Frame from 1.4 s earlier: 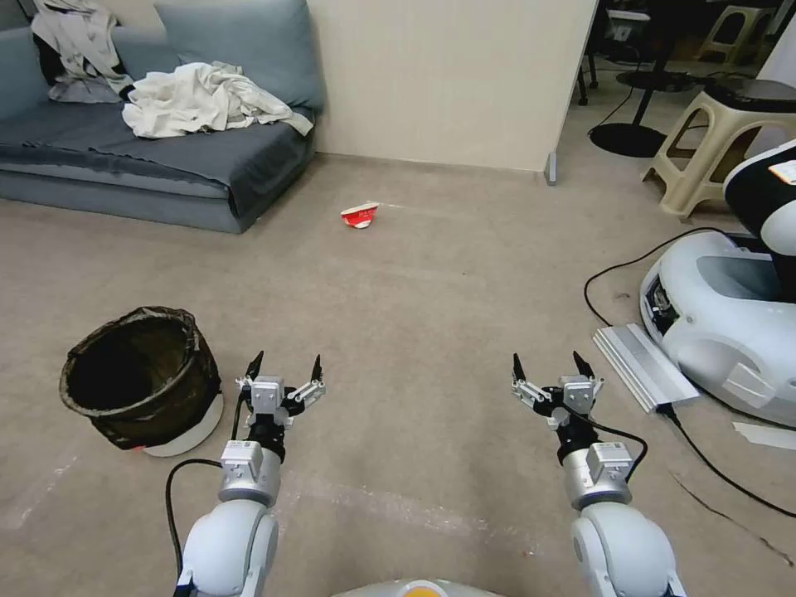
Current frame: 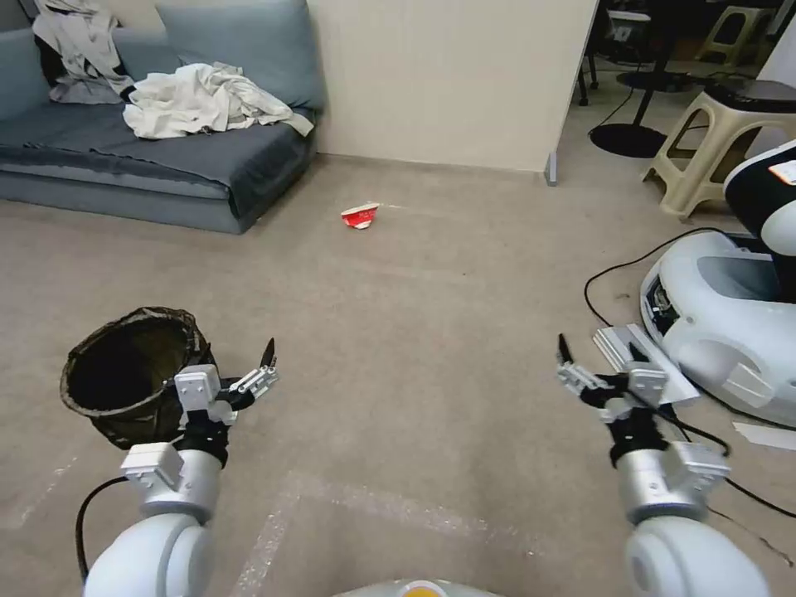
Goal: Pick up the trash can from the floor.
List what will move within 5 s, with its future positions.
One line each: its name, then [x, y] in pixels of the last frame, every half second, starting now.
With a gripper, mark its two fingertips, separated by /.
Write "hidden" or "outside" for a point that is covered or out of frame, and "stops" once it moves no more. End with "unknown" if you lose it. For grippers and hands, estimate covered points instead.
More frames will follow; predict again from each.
trash can with black liner: [144, 381] [144, 381] [152, 376] [210, 349] [292, 324] [352, 315] [348, 333] [344, 352] [340, 376] [336, 394] [336, 394]
robot's left gripper: [211, 344]/[275, 339] [192, 353]/[258, 350] [207, 357]/[270, 353] [203, 357]/[267, 353] [195, 358]/[260, 352] [188, 360]/[254, 354] [182, 358]/[249, 352] [168, 355]/[237, 346] [168, 356]/[236, 346] [205, 362]/[262, 348] [245, 391]/[294, 376]
robot's right gripper: [629, 339]/[560, 332] [636, 328]/[567, 320] [632, 325]/[563, 318] [627, 324]/[560, 318] [625, 322]/[558, 317] [621, 320]/[554, 317] [614, 318]/[549, 316] [610, 319]/[544, 318] [608, 319]/[543, 317] [604, 313]/[539, 314] [614, 316]/[547, 316]

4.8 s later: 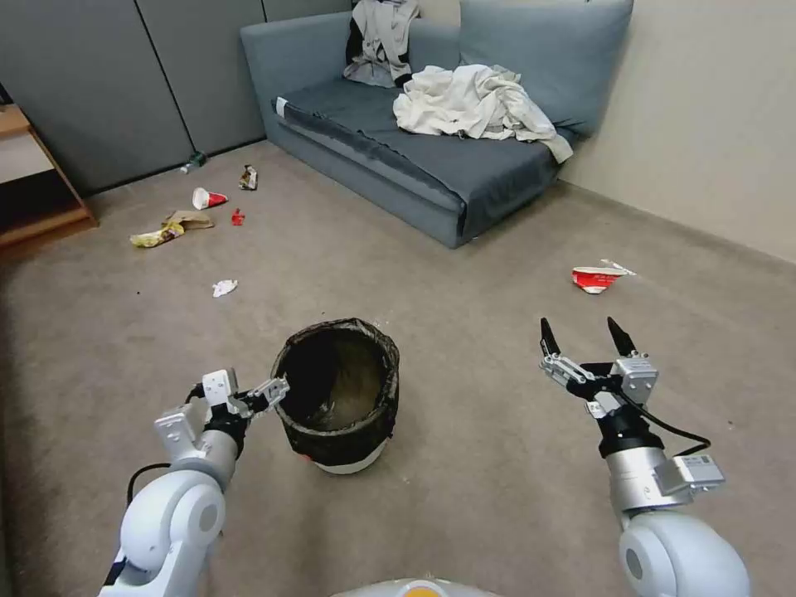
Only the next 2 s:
trash can with black liner: [336, 394] [336, 394] [336, 394] [335, 397] [324, 381]
robot's left gripper: [238, 382]/[289, 367] [257, 394]/[303, 379] [279, 393]/[298, 385] [283, 390]/[286, 388] [261, 369]/[264, 368]

